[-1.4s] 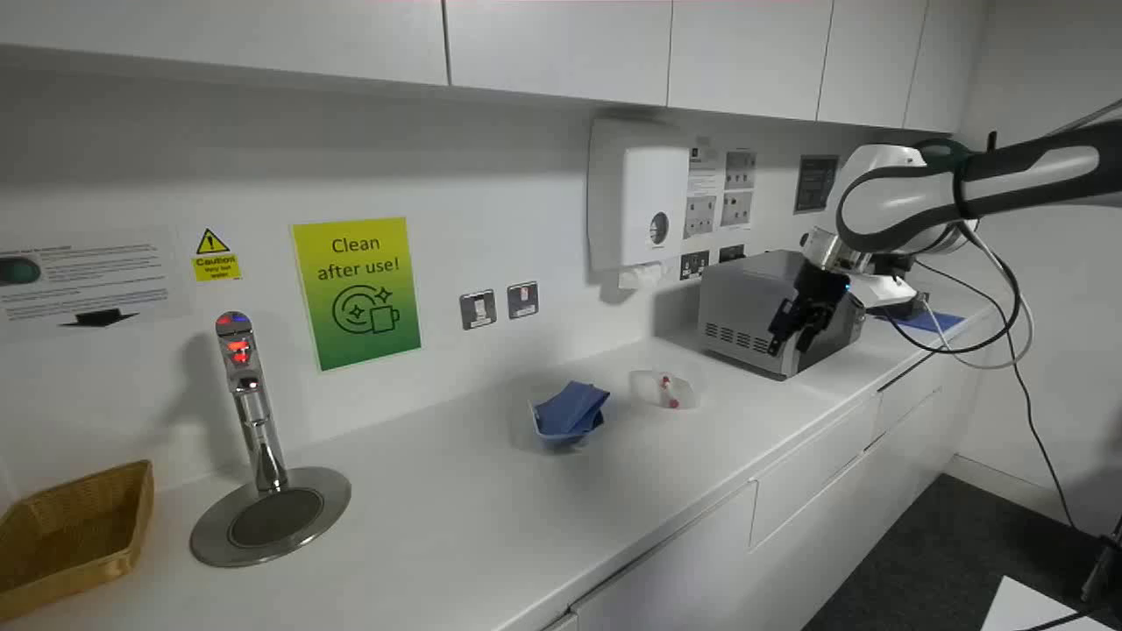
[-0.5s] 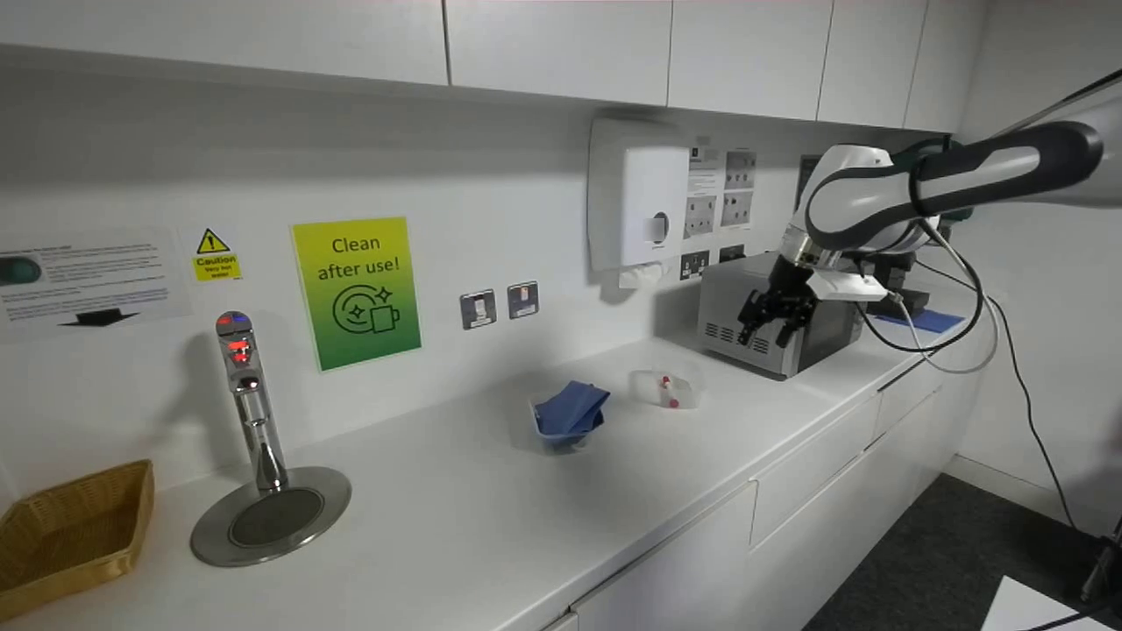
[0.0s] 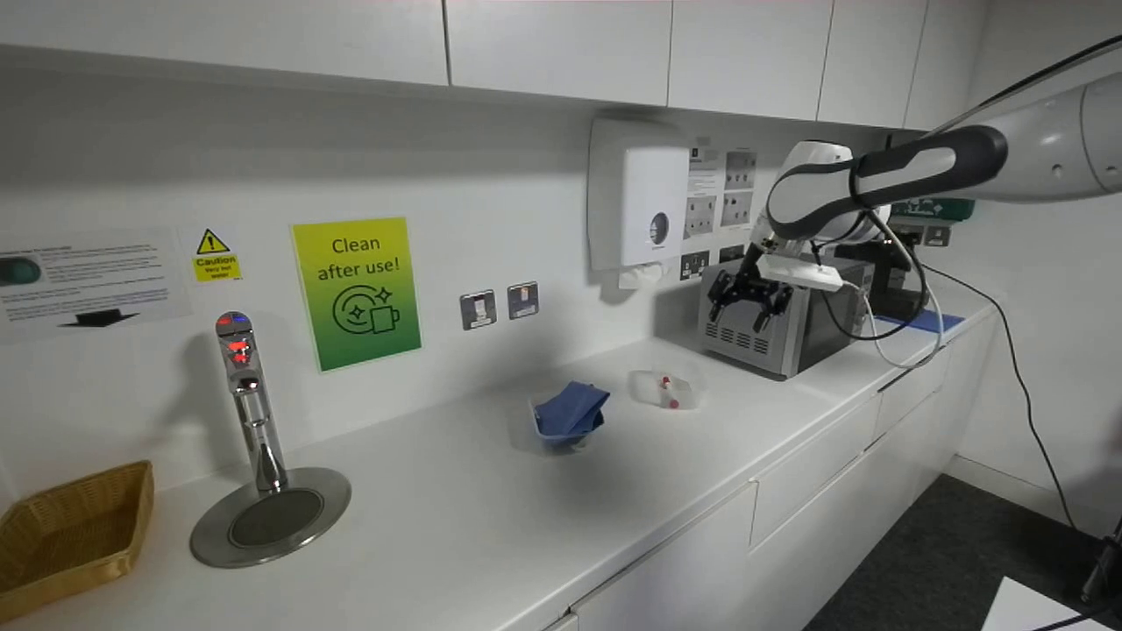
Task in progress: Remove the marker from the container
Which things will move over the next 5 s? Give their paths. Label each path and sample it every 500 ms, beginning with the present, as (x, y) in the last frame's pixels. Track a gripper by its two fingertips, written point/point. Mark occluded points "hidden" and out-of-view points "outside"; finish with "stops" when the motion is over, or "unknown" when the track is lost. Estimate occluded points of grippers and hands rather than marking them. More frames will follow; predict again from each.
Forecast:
gripper: (754, 330)/(714, 324) (746, 332)/(706, 323) (742, 334)/(702, 324) (735, 330)/(695, 320) (730, 332)/(690, 323) (720, 344)/(682, 337) (710, 354)/(673, 347) (704, 365)/(671, 360) (703, 368)/(672, 364) (701, 372)/(671, 370) (695, 378)/(665, 375)

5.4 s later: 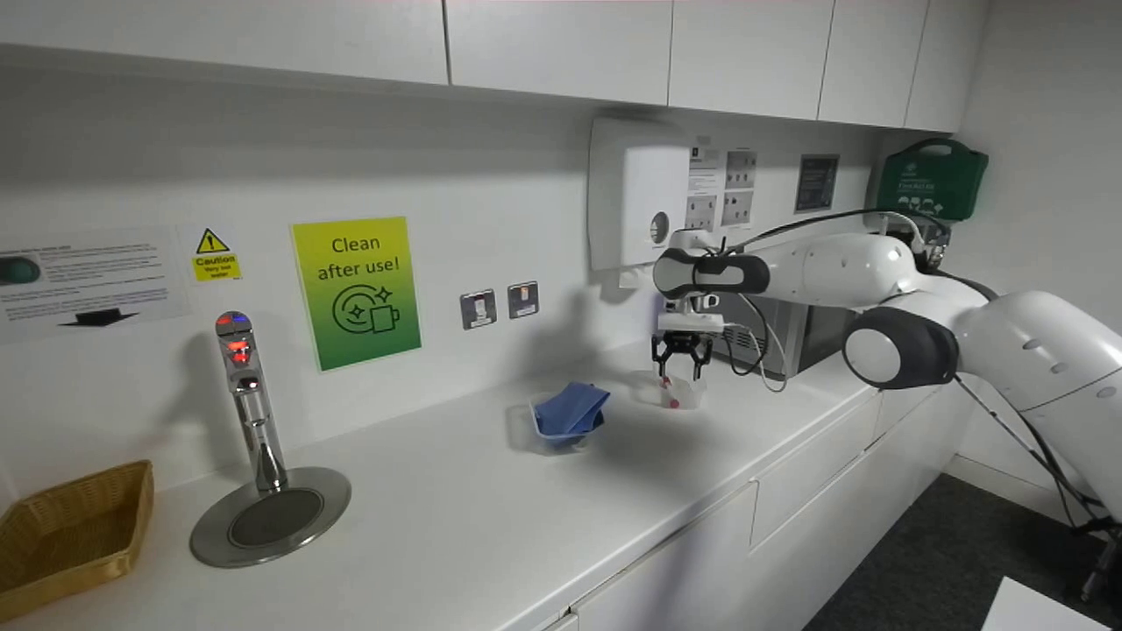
red marker: (670, 391) (670, 391) (671, 391) (671, 391) (678, 389) (678, 389) (665, 371) (651, 353) (635, 370) (634, 391) (647, 403)
gripper: (694, 380)/(665, 378) (695, 384)/(666, 383) (693, 387)/(665, 386) (692, 392)/(664, 391) (685, 394)/(671, 393) (682, 392)/(673, 391) (674, 371)/(666, 371) (658, 351)/(650, 350) (636, 369)/(627, 369) (636, 388)/(628, 389) (648, 399)/(640, 400)

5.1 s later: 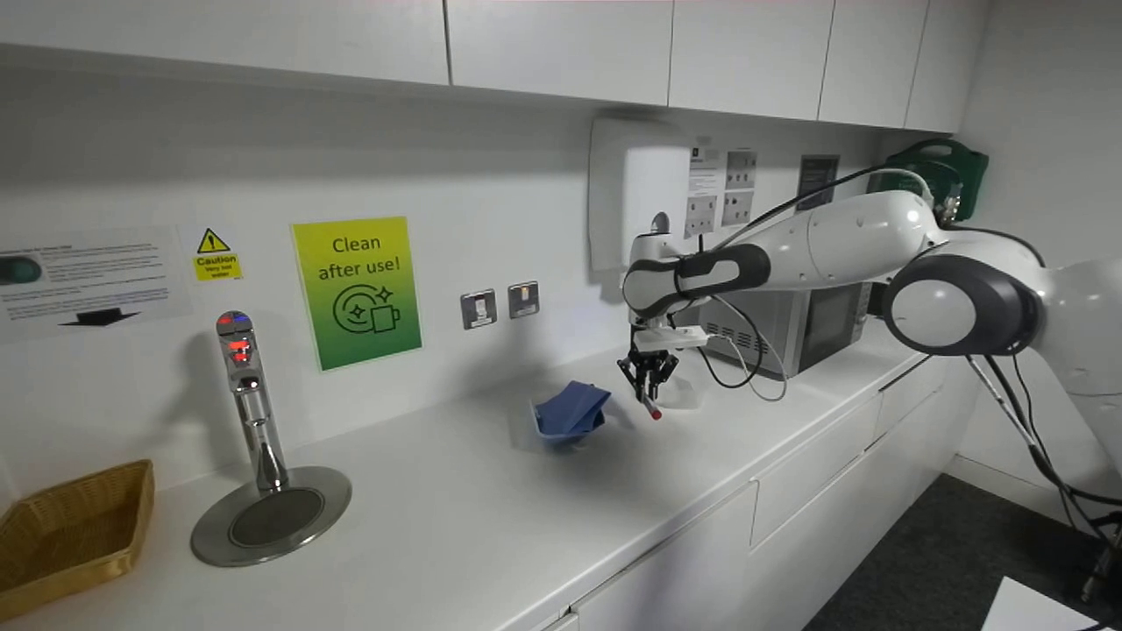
red marker: (649, 405) (662, 414) (671, 419) (673, 419) (675, 419) (678, 422) (680, 428) stops
gripper: (650, 400)/(642, 401) (665, 410)/(656, 412) (674, 417)/(666, 419) (679, 418)/(670, 420) (679, 418)/(671, 420) (683, 420)/(674, 421) (686, 430)/(678, 432) (687, 429)/(675, 432) (682, 405)/(651, 413) (690, 383)/(653, 391) (734, 380)/(695, 390)

